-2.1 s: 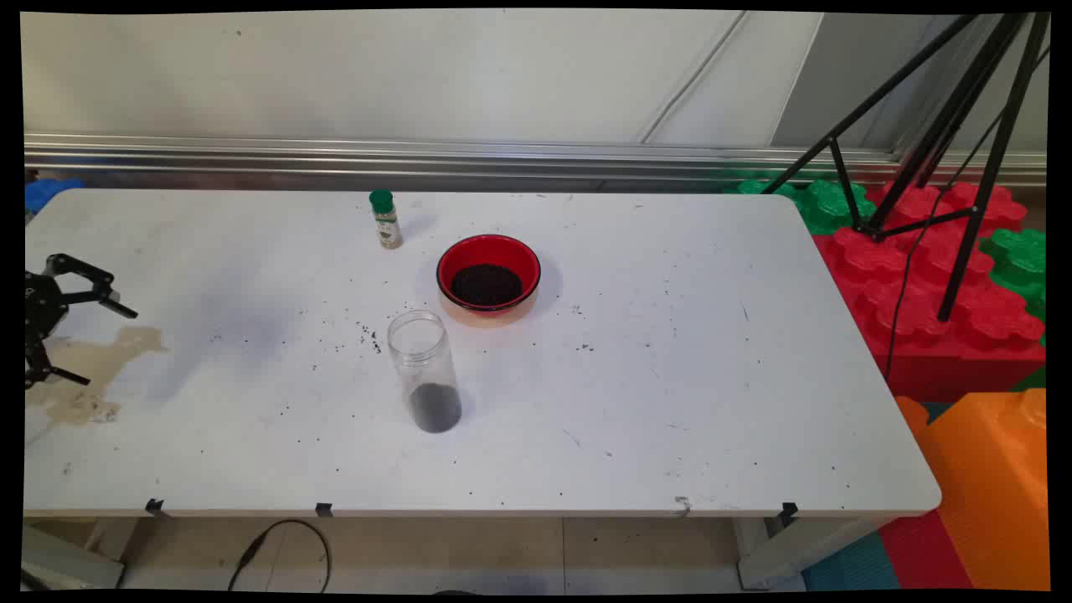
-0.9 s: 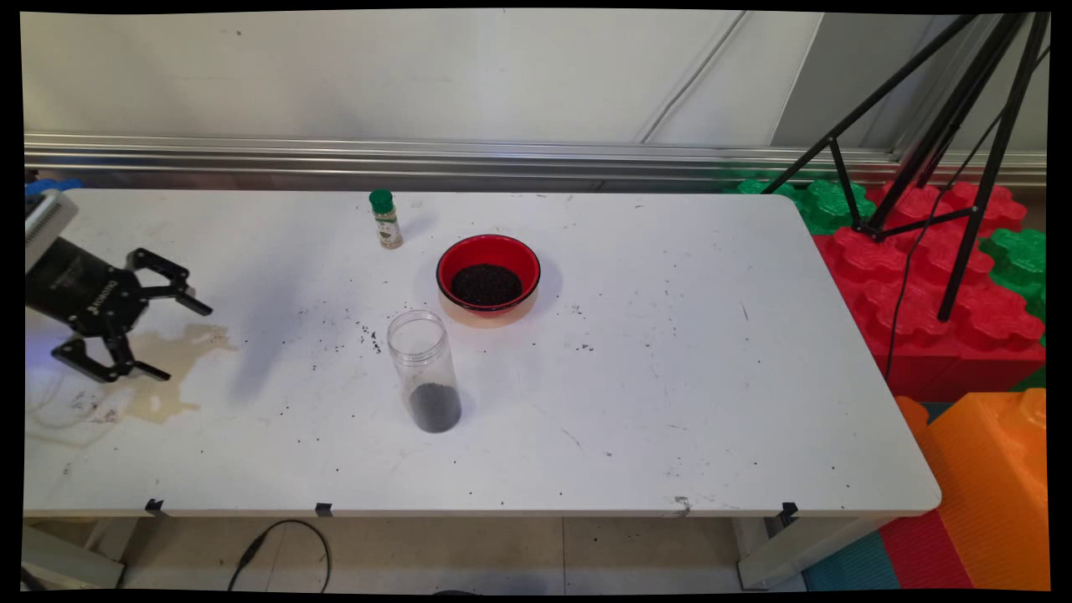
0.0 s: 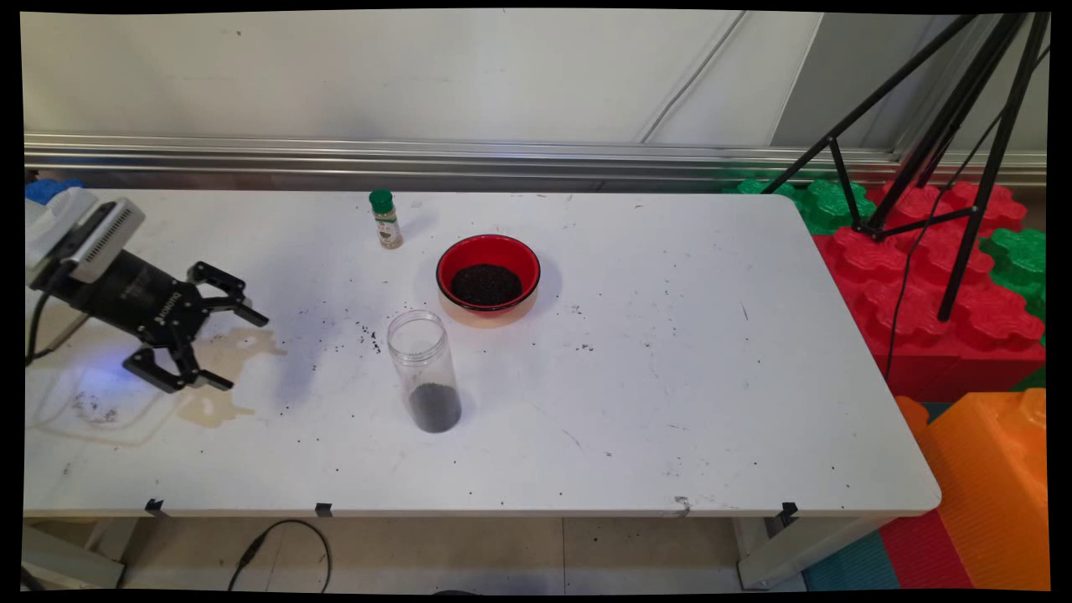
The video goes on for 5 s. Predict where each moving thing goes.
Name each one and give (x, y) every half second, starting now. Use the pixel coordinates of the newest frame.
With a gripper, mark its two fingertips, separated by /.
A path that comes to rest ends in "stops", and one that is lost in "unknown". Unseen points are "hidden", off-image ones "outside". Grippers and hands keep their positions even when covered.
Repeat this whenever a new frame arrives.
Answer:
black robot gripper: (265, 322)/(230, 387) (295, 328)/(263, 393) (323, 333)/(297, 397) (353, 336)/(328, 400) (377, 337)/(353, 402) (397, 339)/(376, 404) (416, 342)/(398, 406) (430, 345)/(414, 411) (438, 347)/(425, 412) (444, 348)/(435, 414) (444, 348)/(442, 407)

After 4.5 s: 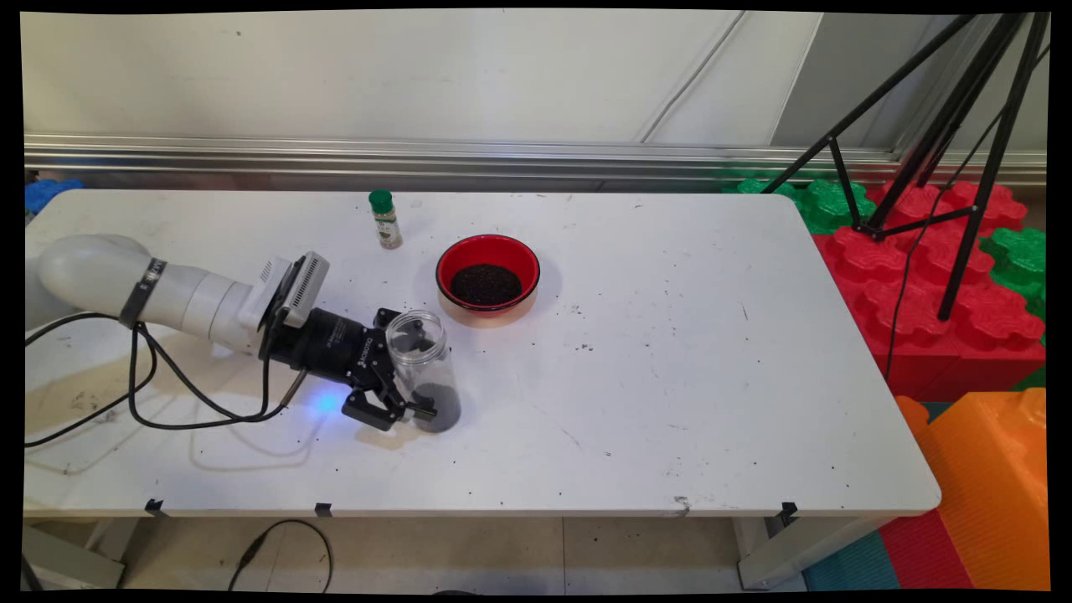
clear plastic jar: (425, 370) (427, 369) (429, 367) (429, 357) (432, 333) (437, 300) (442, 266) (449, 235) (458, 204) (467, 174) (472, 158)
dark granules: (435, 407) (437, 406) (439, 404) (440, 396) (444, 373) (449, 342) (455, 311) (462, 279) (469, 248) (476, 217) (478, 196)
black robot gripper: (444, 348)/(435, 414) (444, 348)/(442, 407) (444, 347)/(447, 401) (444, 336)/(448, 392) (447, 312)/(452, 368) (451, 282)/(457, 335) (456, 252)/(462, 303) (462, 223)/(468, 272) (470, 196)/(474, 242) (478, 170)/(481, 212) (483, 153)/(485, 195)

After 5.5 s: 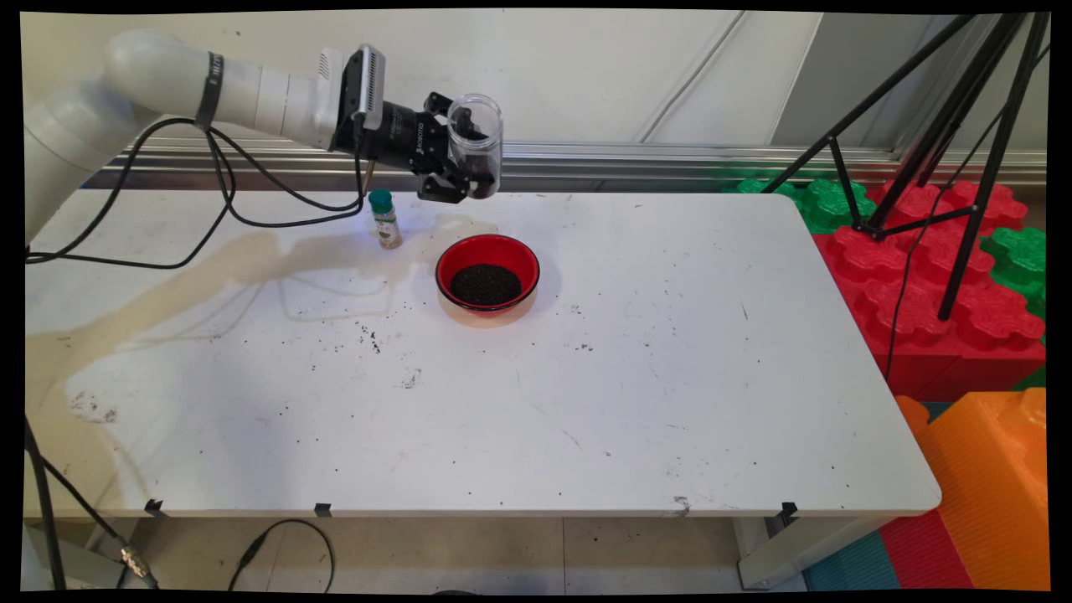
dark granules: (479, 176) (477, 159) (478, 151) (481, 145) (485, 140) (490, 136) (494, 136) (496, 136) (499, 139) (498, 152) (497, 162)
black robot gripper: (489, 137)/(489, 181) (495, 133)/(491, 179) (500, 130)/(491, 177) (502, 132)/(492, 172) (507, 133)/(495, 164) (511, 136)/(499, 156) (514, 137)/(503, 152) (516, 139)/(506, 151) stops

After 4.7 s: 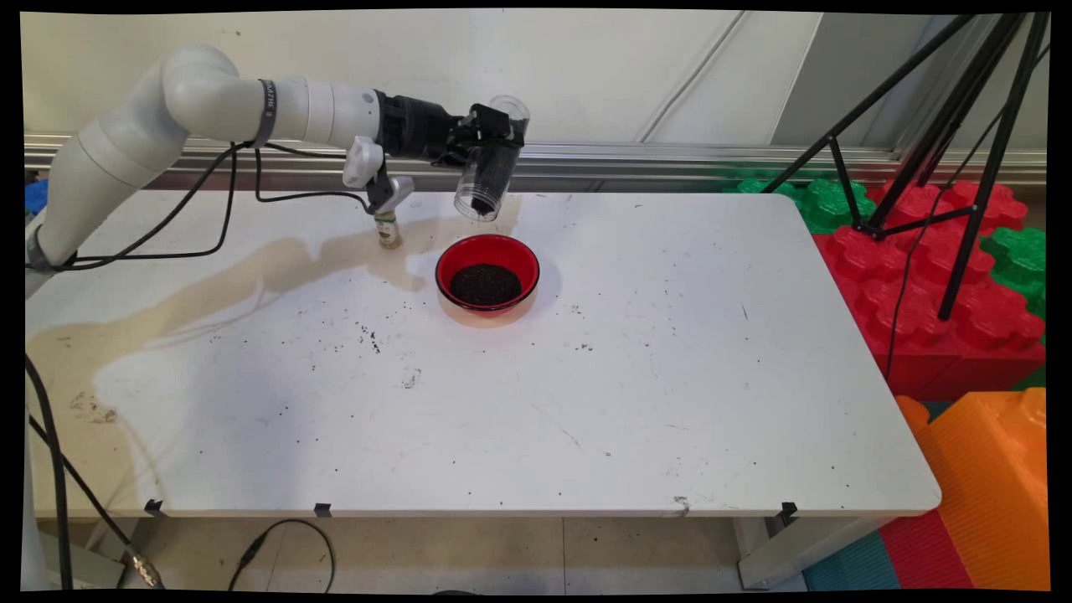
dark granules: (498, 159) (496, 164) (496, 166) (494, 169) (494, 172) (494, 175) (493, 178) (492, 183) (491, 189) (490, 197) (488, 208)

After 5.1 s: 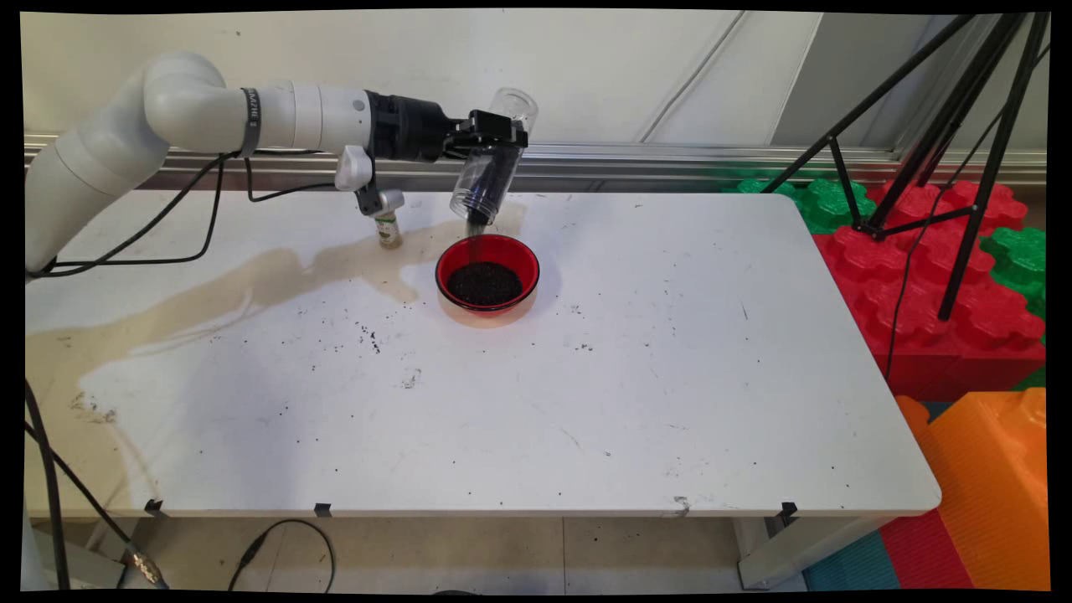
clear plastic jar: (494, 156) (496, 153) (496, 151) (497, 148) (499, 143) (501, 140) (503, 137) (504, 134) stops
dark granules: (487, 211) (487, 225) (486, 240) (486, 256) (484, 268) (484, 277) stops
black robot gripper: (528, 139)/(518, 141) (529, 136)/(519, 138) (531, 134)/(521, 135) (532, 131)/(522, 131) (534, 129)/(524, 128) (536, 129)/(526, 125) (538, 127)/(528, 122) (540, 125)/(529, 120) (541, 124)/(529, 119) (540, 120)/(529, 115) (539, 115)/(529, 112)

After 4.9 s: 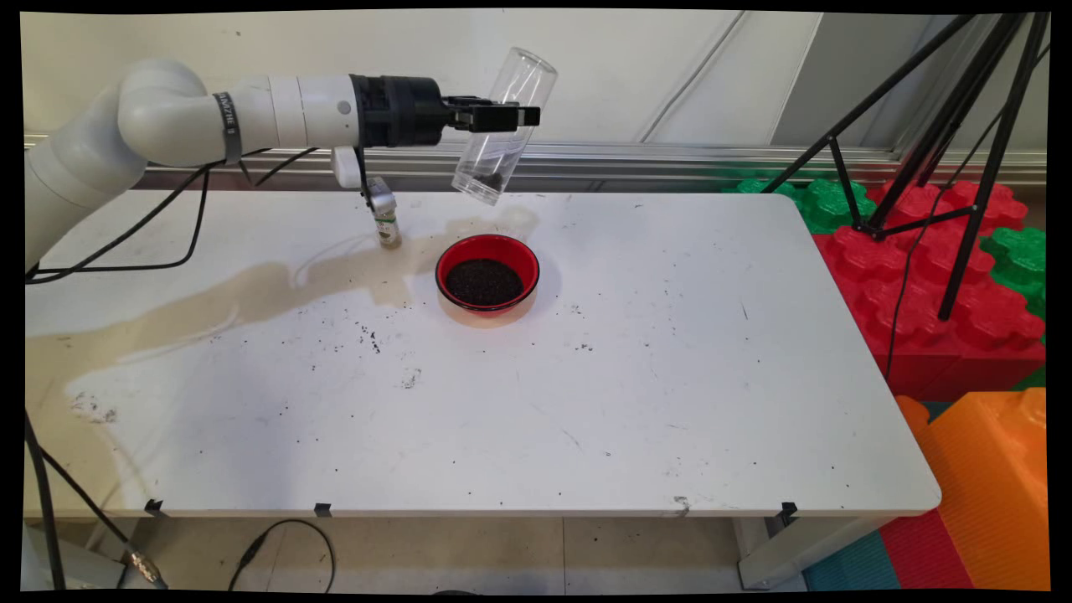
clear plastic jar: (506, 126) (504, 125) (503, 121) (499, 131) (495, 136) (490, 136) (486, 139) (480, 139) stops
black robot gripper: (539, 116)/(529, 112) (538, 113)/(528, 112) (536, 107)/(526, 107) (532, 119)/(522, 118) (529, 124)/(519, 122) (524, 122)/(514, 123) (520, 124)/(510, 127) (513, 118)/(505, 130) (507, 116)/(497, 137) (505, 112)/(494, 143) (504, 108)/(493, 151)

